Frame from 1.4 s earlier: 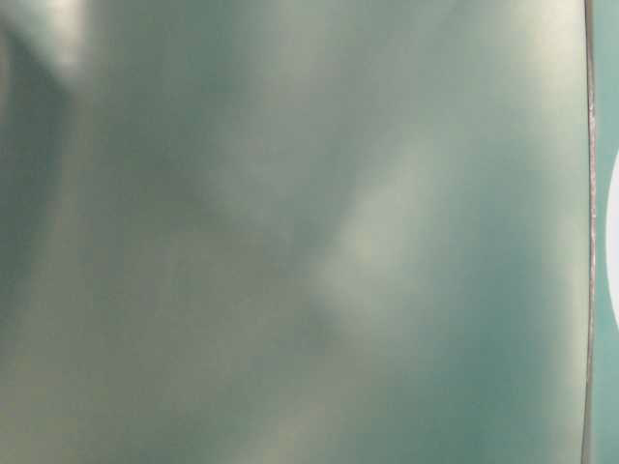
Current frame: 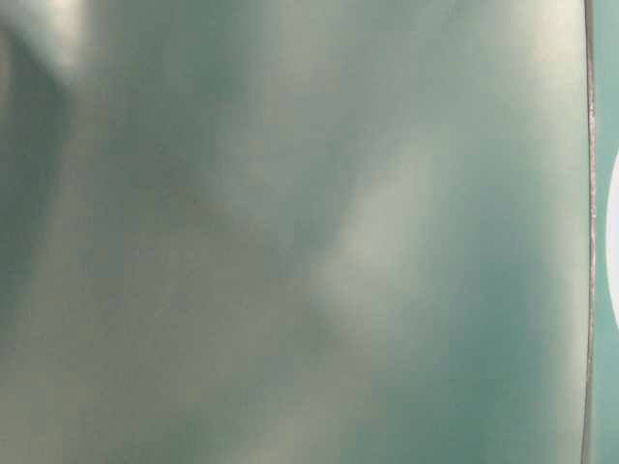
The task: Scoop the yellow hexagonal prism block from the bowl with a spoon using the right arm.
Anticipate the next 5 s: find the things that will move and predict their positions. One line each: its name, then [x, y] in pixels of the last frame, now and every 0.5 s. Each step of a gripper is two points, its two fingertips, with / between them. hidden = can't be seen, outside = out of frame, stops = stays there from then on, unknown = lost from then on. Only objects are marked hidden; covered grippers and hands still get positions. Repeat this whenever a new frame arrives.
red plastic spoon: hidden hidden hidden hidden hidden hidden hidden hidden [591, 68] [563, 103] [586, 117]
black robot gripper: outside outside outside outside outside outside outside outside outside [508, 51]/[516, 44] [547, 99]/[552, 93]

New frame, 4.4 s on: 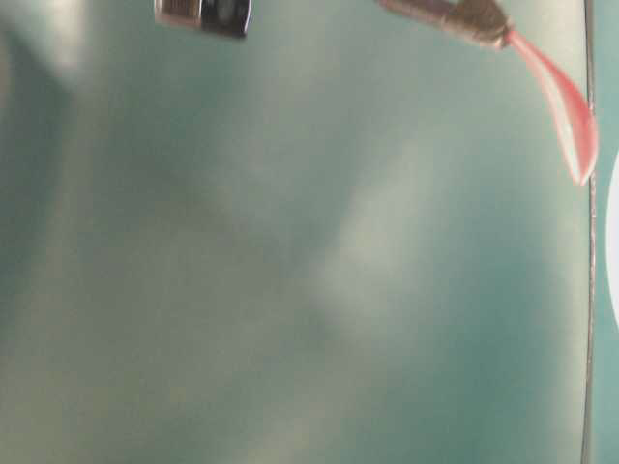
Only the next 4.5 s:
red plastic spoon: [558, 99] [582, 118] [602, 113] [583, 106] hidden [612, 226] [608, 236] [603, 249] [525, 244] [370, 220]
black robot gripper: [502, 40]/[510, 32] [533, 96]/[539, 89] [600, 113]/[602, 108] outside outside [605, 224]/[604, 218] [594, 229]/[595, 224] [580, 236]/[583, 231] [498, 216]/[504, 211] [341, 168]/[355, 162]

